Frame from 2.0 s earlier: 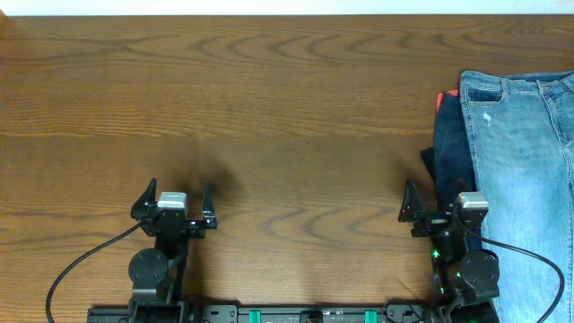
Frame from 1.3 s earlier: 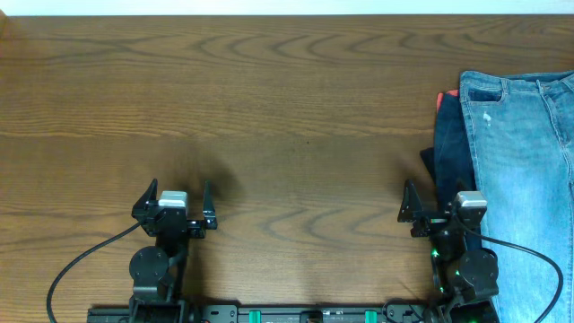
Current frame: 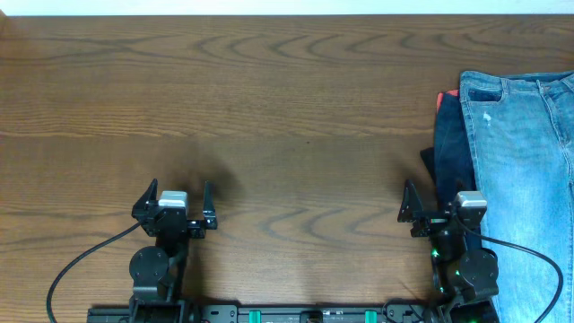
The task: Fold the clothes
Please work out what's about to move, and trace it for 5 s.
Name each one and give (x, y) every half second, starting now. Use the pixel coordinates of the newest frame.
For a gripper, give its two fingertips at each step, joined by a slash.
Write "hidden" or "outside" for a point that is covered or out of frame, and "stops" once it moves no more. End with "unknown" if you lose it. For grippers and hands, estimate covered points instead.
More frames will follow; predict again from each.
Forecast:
light blue jeans: (527, 192) (527, 192) (527, 192) (527, 192) (527, 192) (527, 192) (527, 192) (540, 179) (477, 173) (414, 167) (377, 163)
robot's left gripper: (160, 181)/(207, 184) (160, 181)/(208, 184) (155, 167)/(208, 176) (151, 132)/(204, 140) (160, 139)/(210, 145) (160, 138)/(210, 144) (160, 136)/(210, 142) (159, 132)/(209, 138) (111, 107)/(178, 116) (14, 123)/(104, 116) (88, 94)/(159, 96)
robot's right gripper: (409, 180)/(456, 179) (409, 180)/(455, 179) (411, 173)/(461, 167) (397, 134)/(448, 133) (414, 63)/(455, 70) (454, 92)/(480, 103) (470, 111)/(470, 111) (519, 72)/(519, 72) outside (249, 14)/outside (362, 4)/outside

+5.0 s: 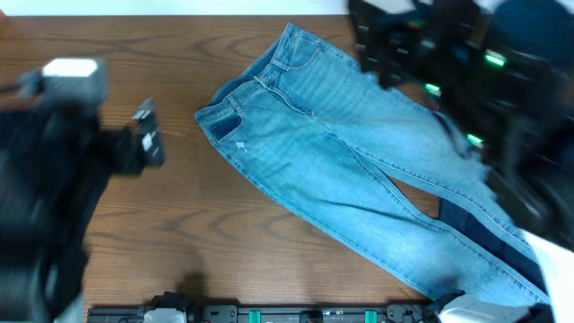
light blue jeans: (377, 163) (377, 163) (376, 163) (347, 164) (246, 168) (219, 168) (197, 168) (197, 166) (194, 159) stops
robot's left gripper: (88, 94)/(159, 96) (177, 77)/(215, 80) (200, 102)/(233, 108) (213, 114)/(214, 115) (28, 143)/(46, 127) (54, 139)/(66, 126) (39, 103)/(54, 91) (40, 107)/(56, 94) (28, 118)/(58, 97) (28, 126)/(58, 105) (27, 126)/(59, 104)
robot's right gripper: (362, 4)/outside (410, 62)/(463, 61) (407, 67)/(457, 69) (401, 68)/(447, 70) (416, 67)/(464, 74) (395, 81)/(416, 84) (342, 123)/(342, 123) (324, 106)/(324, 106) (348, 56)/(353, 61) (348, 97)/(371, 100) (301, 194)/(328, 182)

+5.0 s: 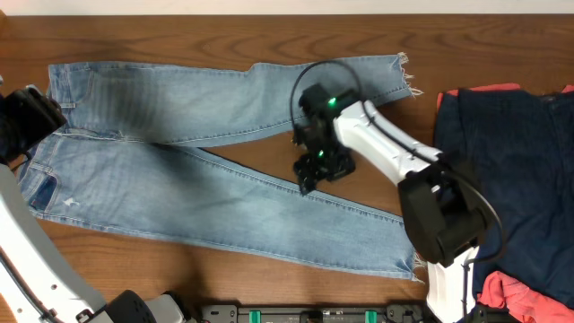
light blue jeans: (194, 159) (194, 159) (194, 159) (198, 152) (216, 127) (218, 127) (218, 127) (218, 128) (214, 131) (207, 137) (200, 141)
robot's left gripper: (27, 126)/(59, 104) (29, 124)/(60, 103) (29, 124)/(60, 103) (29, 124)/(60, 103) (20, 133)/(56, 107) (4, 198)/(20, 171) (43, 220)/(54, 200) (48, 209)/(48, 207) (34, 225)/(34, 223) (29, 231)/(29, 230) (29, 231)/(29, 230)
robot's right gripper: (301, 194)/(328, 182) (319, 184)/(319, 184) (329, 170)/(338, 167) (308, 202)/(308, 202) (334, 125)/(352, 115) (322, 128)/(340, 122) (322, 126)/(345, 125) (338, 123)/(357, 126) (383, 170)/(399, 178) (393, 169)/(417, 181) (413, 171)/(418, 175)

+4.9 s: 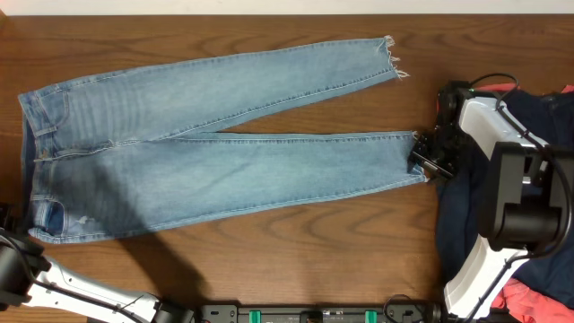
light blue jeans: (201, 141) (198, 141) (207, 144) (215, 147) (188, 161) (187, 165) (188, 158) (176, 162) (174, 161) (176, 168) (184, 186)
robot's left gripper: (29, 231)/(29, 230) (20, 228)/(20, 227) outside outside outside outside outside outside outside outside outside
robot's right gripper: (411, 170)/(425, 179) (417, 164)/(417, 164) (466, 125)/(466, 125) (469, 71)/(469, 71) (396, 48)/(396, 48) (394, 66)/(394, 66) (400, 23)/(400, 23) (347, 34)/(347, 34) (328, 37)/(328, 37) (334, 69)/(334, 69) (377, 115)/(377, 115)

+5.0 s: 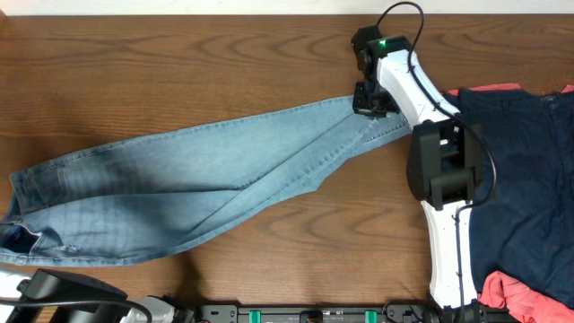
light blue jeans: (184, 186) (194, 168) (197, 174) (196, 175) (195, 177) (194, 180) (190, 178) (187, 175) (184, 172) (192, 187) (190, 183)
robot's left gripper: outside outside outside outside outside outside outside outside outside outside (6, 292)/(6, 291)
robot's right gripper: (377, 115)/(377, 115) (429, 66)/(429, 66) (437, 87)/(437, 87) (415, 102)/(415, 102) (406, 102)/(406, 102) (421, 104)/(421, 104) (403, 104)/(403, 104) (384, 88)/(384, 88) (400, 102)/(400, 102) (423, 118)/(423, 118) (420, 100)/(420, 100)

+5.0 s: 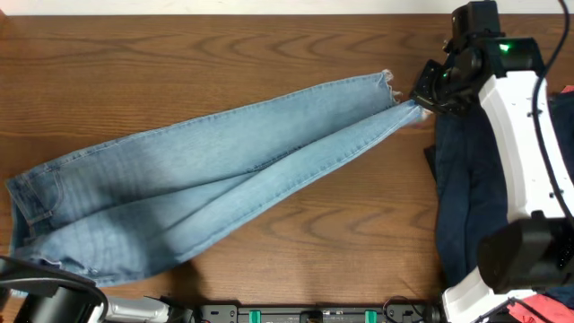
light blue jeans: (190, 183) (193, 184) (193, 168) (203, 150) (207, 133) (211, 141) (213, 147) (212, 144) (213, 143) (218, 142) (220, 150)
robot's left gripper: (6, 292)/(6, 291) outside outside outside (6, 174)/(6, 173) outside (22, 235)/(22, 234) (30, 234)/(31, 232) (19, 231)/(33, 197) (39, 218)/(40, 217) (31, 261)/(31, 260)
robot's right gripper: (420, 100)/(420, 100) (424, 103)/(424, 103) (407, 63)/(407, 63) (420, 48)/(420, 48) (434, 49)/(434, 49) (437, 95)/(437, 95) (421, 56)/(421, 56) (408, 58)/(408, 58) (415, 53)/(415, 54) (423, 53)/(423, 53) (429, 48)/(429, 48)

